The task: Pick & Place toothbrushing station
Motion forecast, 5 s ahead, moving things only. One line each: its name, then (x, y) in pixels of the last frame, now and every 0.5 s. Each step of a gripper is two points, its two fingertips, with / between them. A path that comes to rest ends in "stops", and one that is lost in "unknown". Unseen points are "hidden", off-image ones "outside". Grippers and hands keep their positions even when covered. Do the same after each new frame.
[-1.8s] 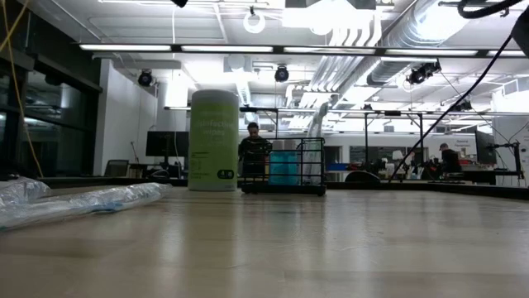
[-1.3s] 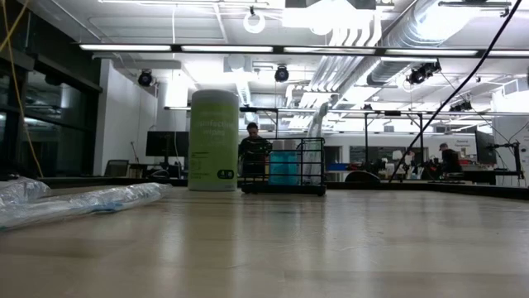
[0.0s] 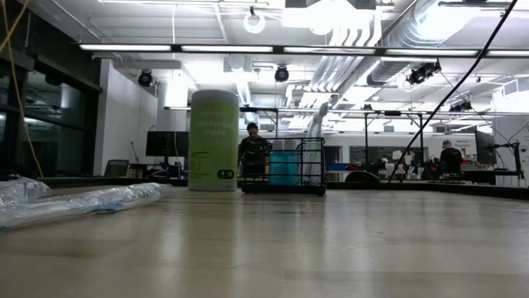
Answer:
plastic-wrapped white toothbrush: hidden hidden hidden hidden hidden hidden hidden hidden hidden (491, 60) (427, 48)
robot's right gripper: outside outside outside outside outside outside outside outside outside (480, 91)/(479, 90) (409, 52)/(408, 51)

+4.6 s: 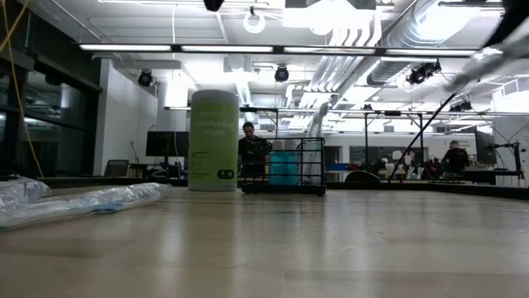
plastic-wrapped white toothbrush: (491, 60) (412, 45) hidden hidden hidden hidden hidden hidden hidden hidden hidden
robot's right gripper: (459, 77)/(459, 77) (397, 38)/(396, 37) (365, 9)/(364, 8) outside outside outside outside outside outside outside outside

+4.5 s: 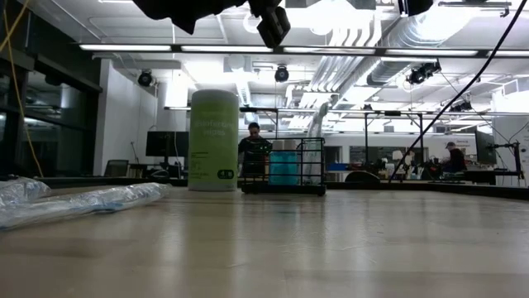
plastic-wrapped white toothbrush: hidden hidden hidden hidden hidden hidden hidden hidden hidden (317, 47) (312, 75)
robot's left gripper: outside outside outside outside outside outside outside outside outside (317, 2)/(316, 0) (311, 46)/(311, 45)

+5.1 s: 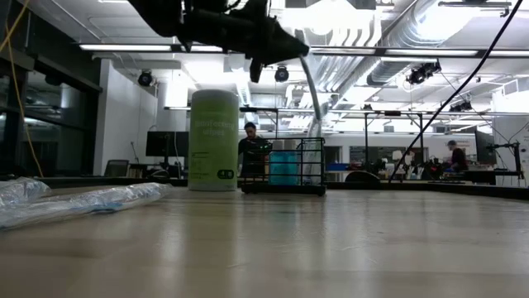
plastic-wrapped white toothbrush: (311, 81) (306, 95) (302, 105) (303, 110) (304, 123) (306, 131) (308, 134) (309, 137) stops
robot's left gripper: (307, 51)/(307, 51) (296, 58)/(297, 58) (302, 79)/(302, 78) (301, 84)/(301, 83) (306, 103)/(306, 103) (308, 115)/(308, 115) (306, 114)/(312, 112) (310, 111)/(317, 109) (308, 111)/(315, 109) (292, 91)/(297, 88) (270, 59)/(274, 52)

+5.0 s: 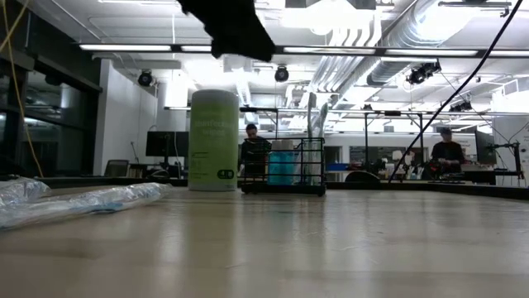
robot's left gripper: (270, 59)/(274, 52) (232, 6)/outside outside (143, 37)/(146, 19) (156, 96)/(166, 83) (127, 157)/(142, 146) (138, 172)/(154, 164) (114, 161)/(133, 154) (130, 162)/(150, 155) (123, 176)/(143, 171) (129, 176)/(148, 170)
robot's right gripper: outside outside outside outside (341, 4)/(336, 9) (350, 26)/(346, 30) (352, 24)/(346, 30) (356, 24)/(349, 31) stops

